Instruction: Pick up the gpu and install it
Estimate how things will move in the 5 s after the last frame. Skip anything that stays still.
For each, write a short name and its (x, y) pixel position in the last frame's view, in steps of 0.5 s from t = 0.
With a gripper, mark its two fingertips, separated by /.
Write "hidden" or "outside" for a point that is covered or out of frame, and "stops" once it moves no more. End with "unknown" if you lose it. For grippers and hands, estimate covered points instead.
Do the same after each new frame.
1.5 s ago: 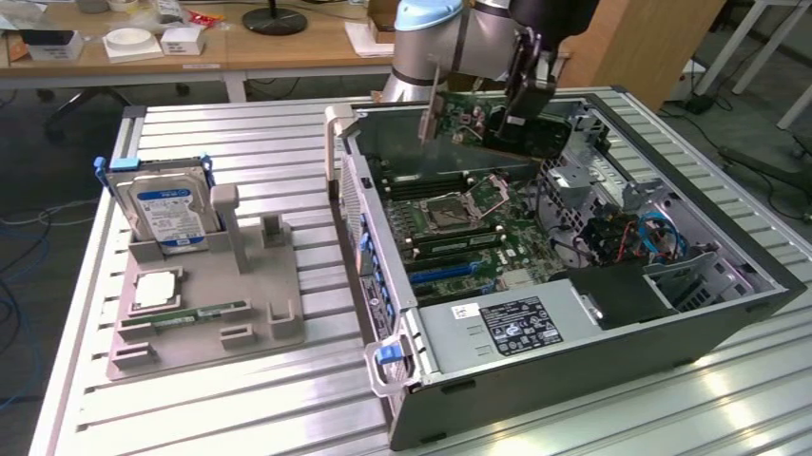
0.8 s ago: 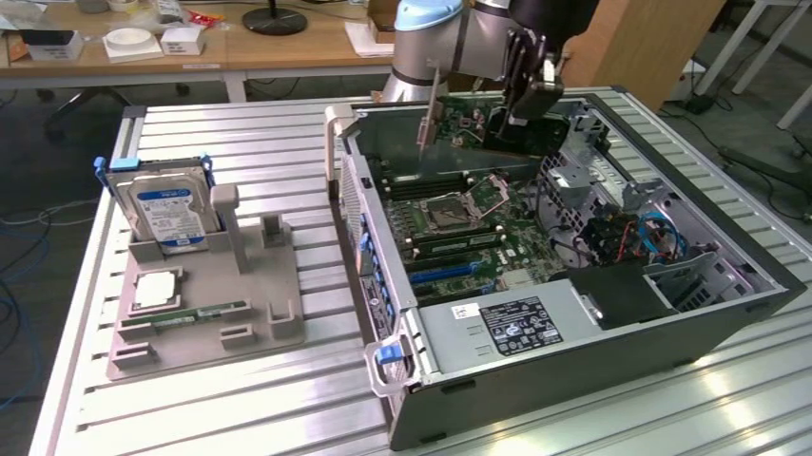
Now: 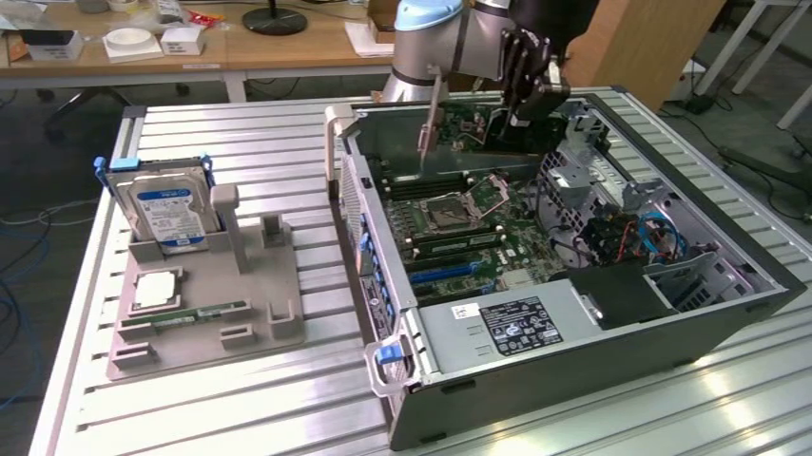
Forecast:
graphics card: (492, 129) (492, 132) (492, 136) (492, 139) (491, 143) (490, 148) (490, 153) (489, 155) (488, 158) (487, 162) (486, 164)
gripper: (503, 133)/(507, 142) (506, 133)/(511, 142) (507, 135)/(512, 144) (505, 140)/(510, 150) (503, 144)/(509, 153) (501, 150)/(506, 159) (498, 155)/(504, 164) (497, 158)/(502, 167) (496, 160)/(501, 169) stops

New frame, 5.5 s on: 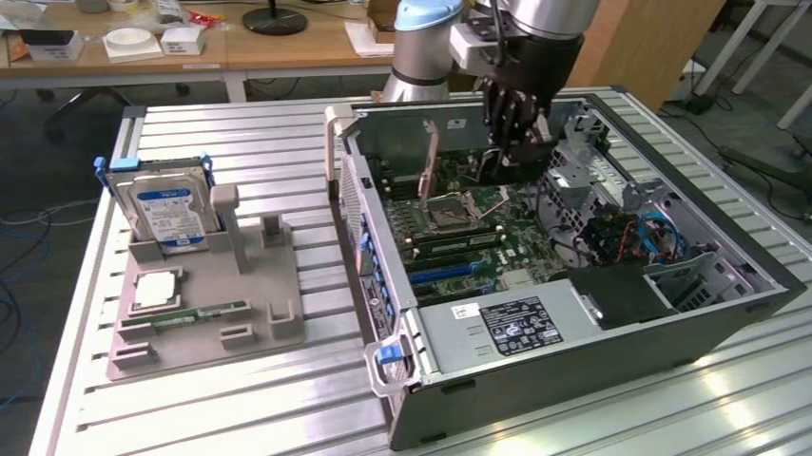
graphics card: (485, 167) (484, 169) (483, 171) (483, 174) (482, 177) (480, 182) (479, 186) (478, 189) (476, 192) (475, 195) (473, 198)
gripper: (493, 168)/(499, 177) (492, 169)/(498, 178) (492, 170)/(498, 179) (491, 173)/(497, 182) (490, 176)/(495, 185) (488, 180)/(494, 189) (486, 185)/(492, 194) (485, 189)/(491, 198) (484, 192)/(489, 201) (482, 196)/(487, 205) (481, 199)/(486, 208)

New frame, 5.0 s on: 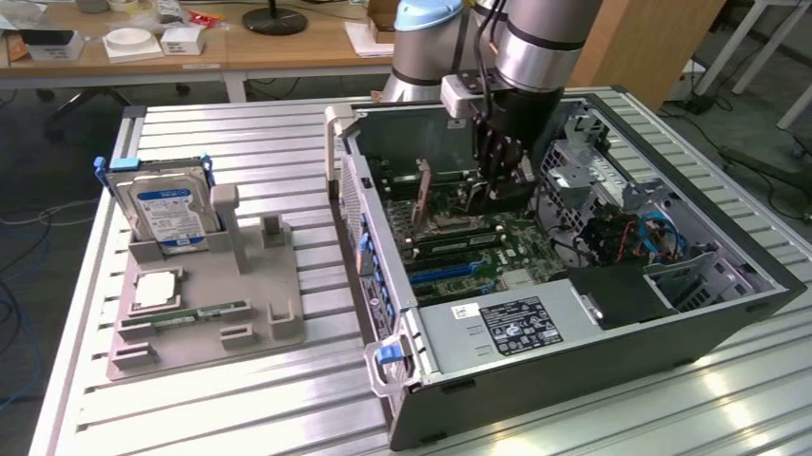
graphics card: (473, 198) (473, 200) (474, 204) (475, 208) (472, 211) (468, 215) (466, 217) (464, 219) (464, 224) (463, 228) (462, 232)
gripper: (481, 199)/(486, 208) (482, 201)/(487, 210) (483, 204)/(488, 213) (484, 207)/(489, 217) (482, 210)/(487, 220) (475, 214)/(480, 223) (473, 217)/(478, 226) (473, 219)/(478, 228) (472, 222)/(477, 232) (472, 228)/(477, 237) (471, 231)/(477, 241)

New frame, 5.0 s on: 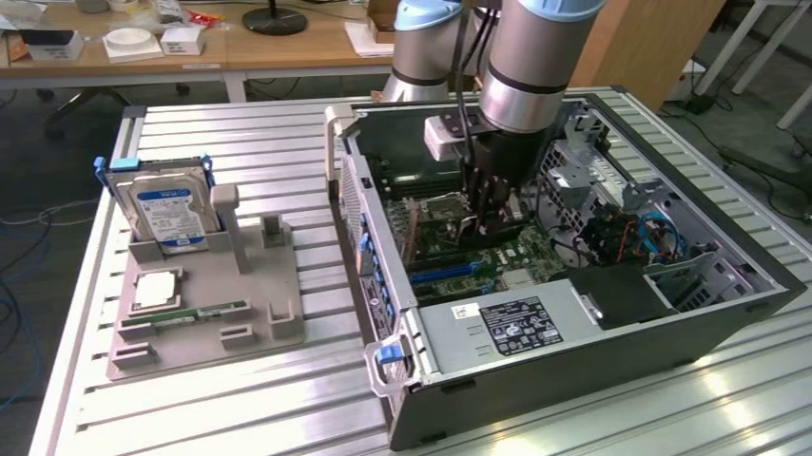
graphics card: (462, 232) (457, 235) (455, 237) (454, 238) (452, 240) (450, 241) (449, 243) (447, 245) stops
gripper: (471, 231)/(477, 241) (464, 234)/(469, 244) (463, 237)/(468, 247) (462, 238)/(467, 248) (458, 239)/(463, 249) (458, 241)/(462, 251) (457, 242)/(462, 252) (455, 244)/(460, 254) stops

